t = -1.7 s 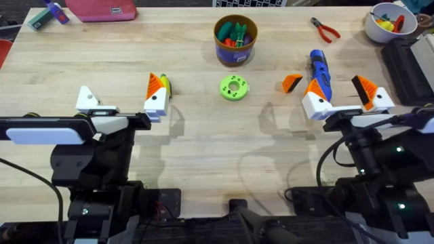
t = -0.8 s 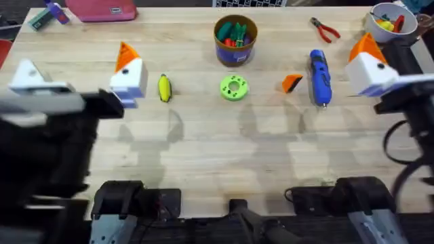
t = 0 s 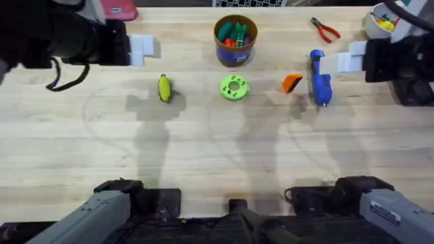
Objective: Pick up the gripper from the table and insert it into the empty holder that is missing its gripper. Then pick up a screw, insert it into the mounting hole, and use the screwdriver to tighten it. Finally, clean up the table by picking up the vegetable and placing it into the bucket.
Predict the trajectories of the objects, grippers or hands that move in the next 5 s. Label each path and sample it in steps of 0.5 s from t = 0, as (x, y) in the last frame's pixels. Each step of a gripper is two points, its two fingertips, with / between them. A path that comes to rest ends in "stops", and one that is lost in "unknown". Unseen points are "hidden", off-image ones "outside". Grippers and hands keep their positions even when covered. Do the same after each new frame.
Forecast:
left gripper: (92, 53)/(151, 53) (112, 68)/(165, 69) (133, 84)/(179, 85) (152, 81)/(164, 85) (148, 77)/(159, 81) (126, 66)/(144, 70) (100, 72)/(151, 76) (82, 83)/(153, 87) (76, 102)/(151, 107) (54, 73)/(144, 69) (80, 62)/(159, 55)
right gripper: (325, 66)/(388, 66) (325, 66)/(387, 66) (324, 66)/(387, 66) (324, 66)/(387, 66) (324, 66)/(387, 66) (324, 67)/(387, 67) (324, 69)/(387, 69) (324, 78)/(386, 77) (323, 96)/(385, 94) (323, 100)/(385, 98) (323, 100)/(385, 98)

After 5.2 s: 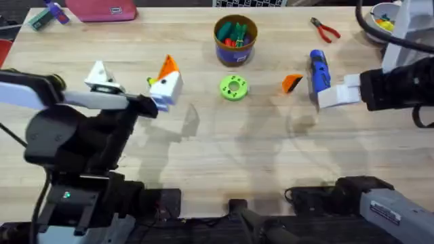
left gripper: (100, 61)/(169, 55) (129, 75)/(193, 91) (161, 87)/(214, 127) (187, 106)/(224, 164) (180, 100)/(223, 150) stops

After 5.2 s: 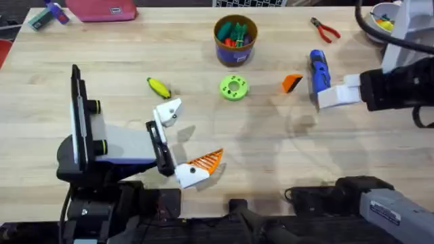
orange gripper finger piece: (292, 83) (292, 83) (292, 83) (292, 83) (292, 83) (293, 83) (290, 77) (276, 44) (236, 46) (223, 64) (216, 91)
right gripper: (323, 100)/(385, 98) (310, 92)/(364, 88) (290, 75)/(327, 67) (284, 77)/(318, 67) (283, 85)/(309, 77) (293, 82)/(299, 80) (290, 74)/(296, 75) (277, 40)/(282, 48) (243, 44)/(248, 54) (232, 62)/(237, 70) (224, 86)/(229, 92)

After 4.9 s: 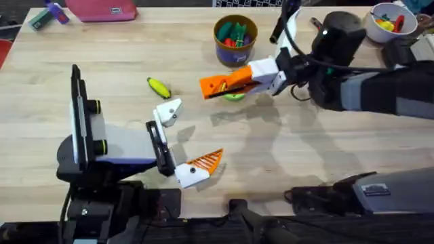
orange gripper finger piece: (218, 87) (208, 107) (198, 115) (193, 115) (189, 114) (184, 112) stops
left gripper: (180, 100)/(223, 148) (180, 100)/(223, 148) (180, 100)/(223, 148) (180, 100)/(223, 148) (180, 99)/(223, 148) (180, 99)/(223, 147) (179, 98)/(222, 146) (188, 103)/(222, 146) (198, 107)/(222, 147) (205, 110)/(222, 147) (205, 110)/(222, 147)
right gripper: (226, 82)/(231, 88) (216, 101)/(221, 106) (205, 108)/(211, 113) (202, 107)/(207, 112) (196, 106)/(201, 111) (189, 105)/(195, 111) (183, 104)/(189, 110) (181, 102)/(192, 109) (178, 99)/(195, 107) (179, 93)/(199, 103) (195, 68)/(205, 87)

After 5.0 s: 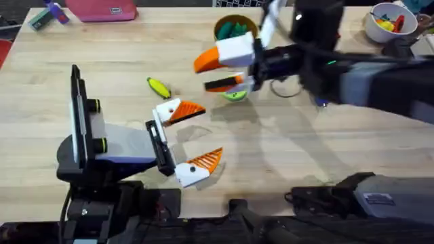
right gripper: (195, 68)/(205, 87) (205, 75)/(222, 81) (215, 83)/(238, 74) (223, 90)/(250, 70) (221, 95)/(242, 79) (222, 95)/(237, 84) (223, 95)/(233, 87) (223, 94)/(230, 90) (224, 94)/(229, 90) (224, 92)/(229, 88) (226, 86)/(231, 83)

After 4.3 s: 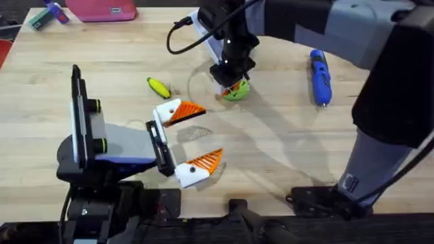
small black screw: (227, 91) (229, 86) (230, 81) (232, 76) (249, 52) hidden hidden hidden hidden hidden hidden
right gripper: (224, 94)/(229, 91) (226, 88)/(230, 85) (227, 82)/(232, 79) (229, 76)/(234, 73) (247, 51)/(251, 49) (242, 47)/(247, 44) (207, 84)/(212, 82) (184, 109)/(189, 107) (174, 113)/(180, 112) (169, 115)/(174, 115) (169, 114)/(174, 114)

